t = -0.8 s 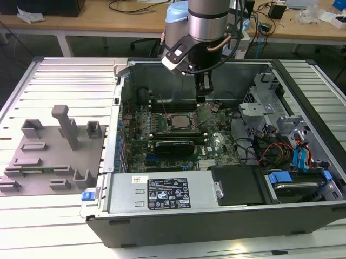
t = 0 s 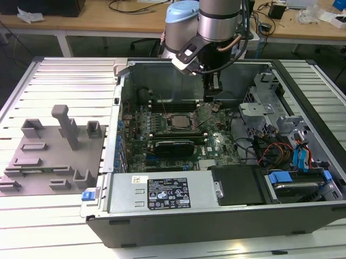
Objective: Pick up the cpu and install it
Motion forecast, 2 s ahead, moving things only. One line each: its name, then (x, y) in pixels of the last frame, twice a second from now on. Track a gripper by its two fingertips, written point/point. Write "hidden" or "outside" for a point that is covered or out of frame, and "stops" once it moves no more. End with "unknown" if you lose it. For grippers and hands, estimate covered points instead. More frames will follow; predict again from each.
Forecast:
gripper: (207, 108)/(207, 108) (209, 108)/(209, 108) (212, 108)/(212, 108) (216, 108)/(216, 107) (219, 108)/(219, 107)

